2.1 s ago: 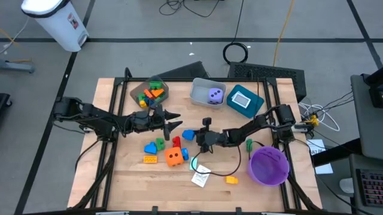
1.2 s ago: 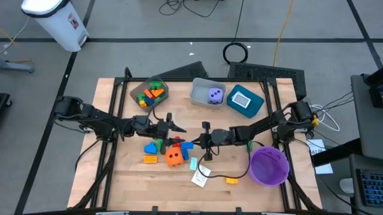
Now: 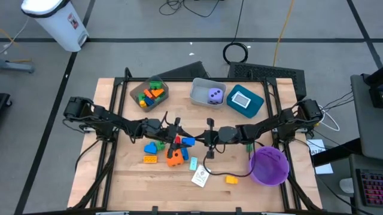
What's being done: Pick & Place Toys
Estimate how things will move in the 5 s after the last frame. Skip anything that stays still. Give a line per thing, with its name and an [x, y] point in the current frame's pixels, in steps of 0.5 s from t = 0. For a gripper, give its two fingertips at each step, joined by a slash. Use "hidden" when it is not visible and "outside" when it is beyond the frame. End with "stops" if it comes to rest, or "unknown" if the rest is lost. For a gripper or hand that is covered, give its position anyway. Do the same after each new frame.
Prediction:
blue toy block: [189, 142] [187, 139] [185, 136] [166, 103] [149, 88] [145, 89] [144, 91] hidden [142, 93] stops
robot's left gripper: [194, 139]/[192, 147] [193, 139]/[192, 146] [192, 138]/[191, 144] [171, 98]/[173, 104] [149, 85]/[153, 87] [143, 89]/[147, 91] [143, 86]/[150, 90] [167, 95]/[171, 101] [181, 115]/[181, 124] [183, 115]/[184, 123] [183, 118]/[183, 127]
robot's right gripper: [193, 138]/[193, 138] [193, 140]/[193, 139] [197, 145]/[197, 138] [200, 145]/[200, 138] [200, 145]/[200, 137] [200, 145]/[200, 137] [200, 145]/[200, 137] [200, 145]/[200, 138] [205, 138]/[206, 132] [239, 133]/[243, 130] [251, 141]/[255, 138]

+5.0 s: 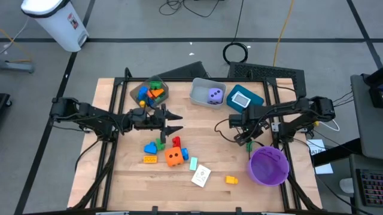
green toy block: [249, 145] [249, 145] [250, 146] [251, 146] [241, 144] [224, 139] [206, 134] [199, 130] [197, 125] [194, 120] [175, 104]
robot's left gripper: [183, 118]/[183, 127] [183, 119]/[183, 128] [183, 119]/[183, 128] [183, 119]/[183, 128] [183, 118]/[183, 127] [184, 122]/[183, 131] [196, 121]/[196, 130] [199, 125]/[198, 134] [200, 126]/[198, 135] [199, 126]/[199, 130] [174, 103]/[176, 106]
robot's right gripper: [251, 141]/[255, 138] [248, 141]/[253, 138] [248, 143]/[255, 138] [247, 145]/[253, 142] [236, 142]/[239, 140] [199, 126]/[199, 124] [198, 129]/[197, 126] [198, 129]/[197, 126] [197, 125]/[196, 122] [199, 128]/[197, 121] [209, 130]/[206, 121]

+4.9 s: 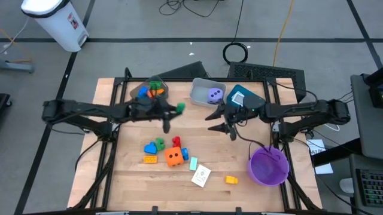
green toy block: [181, 107] [153, 89] [158, 93] [157, 95] hidden [156, 98] stops
robot's left gripper: [183, 109]/[184, 113] [152, 90]/[155, 93] [153, 94]/[156, 97] [161, 89]/[166, 93] [178, 103]/[178, 110] [184, 120]/[183, 130] [176, 134]/[176, 142] [155, 141]/[157, 149] [152, 146]/[152, 154] [152, 143]/[153, 151] [151, 137]/[152, 141]
robot's right gripper: [208, 129]/[206, 120] [208, 130]/[207, 122] [211, 129]/[211, 121] [214, 132]/[214, 125] [220, 136]/[220, 129] [220, 129]/[219, 121] [212, 139]/[210, 130] [216, 152]/[211, 143] [211, 150]/[208, 141] stops

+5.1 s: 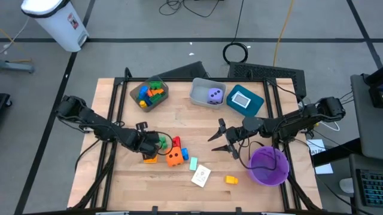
light blue stepped block: hidden [149, 133] hidden hidden [149, 133] [149, 133] [152, 132] [155, 130] hidden hidden [155, 86]
robot's left gripper: [151, 137]/[152, 140] [152, 136]/[152, 136] [150, 137]/[151, 138] [149, 128]/[151, 136] [148, 124]/[151, 136] [147, 126]/[149, 138] [147, 127]/[149, 136] [148, 128]/[150, 134] [152, 123]/[154, 129] [153, 97]/[157, 102] [152, 87]/[156, 91]

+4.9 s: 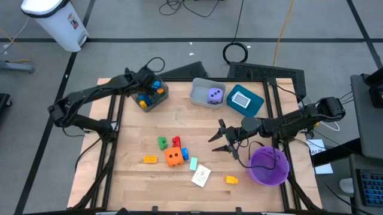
robot's left gripper: [151, 87]/[155, 91] [152, 86]/[157, 92] [163, 84]/[169, 90] [195, 100]/[195, 109] [194, 136]/[191, 147] [189, 150]/[186, 161] [185, 147]/[184, 158] [181, 146]/[181, 156] [175, 149]/[176, 159] stops

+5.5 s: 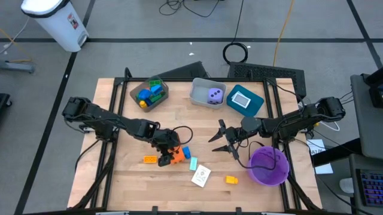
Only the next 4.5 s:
robot's left gripper: [173, 151]/[173, 160] [172, 150]/[172, 161] [178, 149]/[179, 164] [180, 150]/[179, 165] [180, 150]/[178, 165] [179, 147]/[180, 162] [175, 140]/[179, 155] [175, 144]/[178, 159] [174, 146]/[177, 161] [172, 151]/[175, 165]

